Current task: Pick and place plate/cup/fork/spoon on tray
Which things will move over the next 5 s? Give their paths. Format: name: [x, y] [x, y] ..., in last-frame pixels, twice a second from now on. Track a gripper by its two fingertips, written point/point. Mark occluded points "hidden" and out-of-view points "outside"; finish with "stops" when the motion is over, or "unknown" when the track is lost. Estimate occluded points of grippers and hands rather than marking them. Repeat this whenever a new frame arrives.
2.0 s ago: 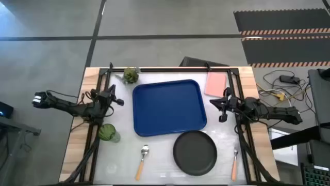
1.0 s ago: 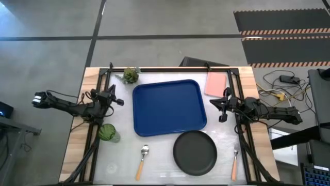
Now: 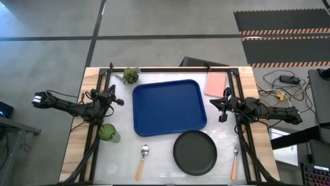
robot's left gripper: [115, 85]/[115, 86] [115, 85]/[115, 86] [115, 85]/[115, 86] [115, 86]/[116, 86] [118, 87]/[118, 87] [129, 87]/[129, 87] [151, 93]/[151, 93] [170, 108]/[170, 108] [178, 125]/[178, 126] [179, 135]/[179, 135] [177, 140]/[177, 140]

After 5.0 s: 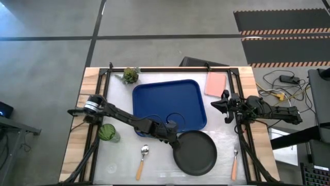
black round plate: [195, 153] [195, 153] [195, 153] [195, 153] [195, 153] [195, 153] [194, 154] [193, 157] [190, 152] [185, 148] [180, 150]
robot's left gripper: [177, 140]/[177, 140] [176, 140]/[177, 141] [175, 136]/[178, 140] [175, 134]/[178, 138] [175, 134]/[179, 138] [175, 135]/[179, 139] [176, 136]/[178, 139] [177, 138]/[177, 138] [181, 134]/[181, 134] [176, 114]/[176, 114] [170, 117]/[170, 117]

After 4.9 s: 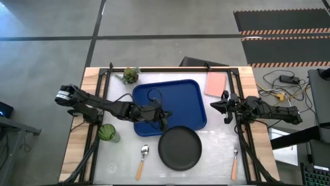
black round plate: [180, 148] [181, 156] [181, 156] [181, 156] [182, 154] [186, 151] [176, 127] [160, 111] [154, 107] stops
robot's left gripper: [171, 113]/[171, 113] [168, 135]/[169, 136] [159, 144]/[163, 148] [159, 142]/[164, 146] [162, 145]/[163, 145] [169, 144]/[169, 144] [158, 115]/[158, 115] [140, 100]/[140, 100] [136, 100]/[137, 100] [135, 99]/[137, 100] [156, 102]/[157, 103]

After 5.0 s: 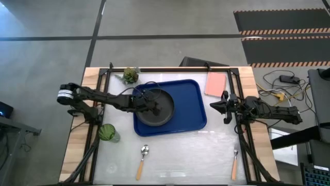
green translucent cup: [109, 133] [109, 133] [109, 133] [109, 133] [109, 133] [109, 133] [109, 133] [109, 133] hidden [135, 139] [162, 129]
robot's left gripper: [156, 102]/[157, 103] [155, 102]/[155, 103] [148, 105]/[148, 105] [139, 113]/[140, 113] [128, 132]/[128, 132] [113, 138]/[114, 139] [112, 136]/[114, 137] [111, 134]/[115, 137] [114, 139]/[114, 139] [130, 140]/[130, 140] [154, 129]/[154, 129]
robot's right gripper: [210, 106]/[210, 106] [209, 108]/[209, 108] [208, 104]/[208, 104] [199, 101]/[199, 101] [192, 99]/[192, 99] [194, 99]/[194, 99] [194, 99]/[194, 99] [194, 100]/[194, 100] [194, 100]/[194, 100] [195, 101]/[195, 101] [207, 104]/[207, 104]

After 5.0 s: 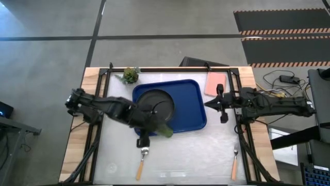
green translucent cup: [162, 129] [181, 105] [183, 87] hidden hidden hidden hidden hidden hidden [188, 87] [188, 86]
robot's left gripper: [154, 129]/[154, 129] [173, 108]/[173, 108] [176, 91]/[176, 91] [173, 91]/[173, 91] [172, 92]/[172, 92] [173, 92]/[173, 92] [173, 92]/[173, 92] [175, 90]/[176, 92] [177, 89]/[177, 91] [179, 88]/[179, 90] [177, 95]/[177, 98]

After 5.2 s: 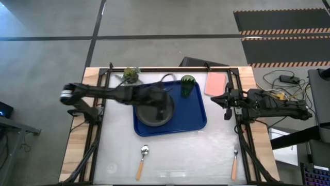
robot's left gripper: [172, 100]/[172, 103] [155, 105]/[156, 108] [148, 104]/[149, 107] [148, 104]/[148, 106] [148, 105]/[148, 107] [145, 102]/[145, 104] [143, 101]/[143, 104] [143, 101]/[143, 103] [141, 100]/[141, 102] stops
robot's right gripper: [209, 100]/[209, 100] [202, 104]/[202, 104] [200, 121]/[200, 121] [201, 145]/[201, 145] [226, 167]/[226, 167] [233, 164]/[234, 164] [233, 165]/[239, 163] [231, 162]/[238, 160] [232, 163]/[239, 160] [227, 162]/[233, 159] [222, 159]/[227, 157]

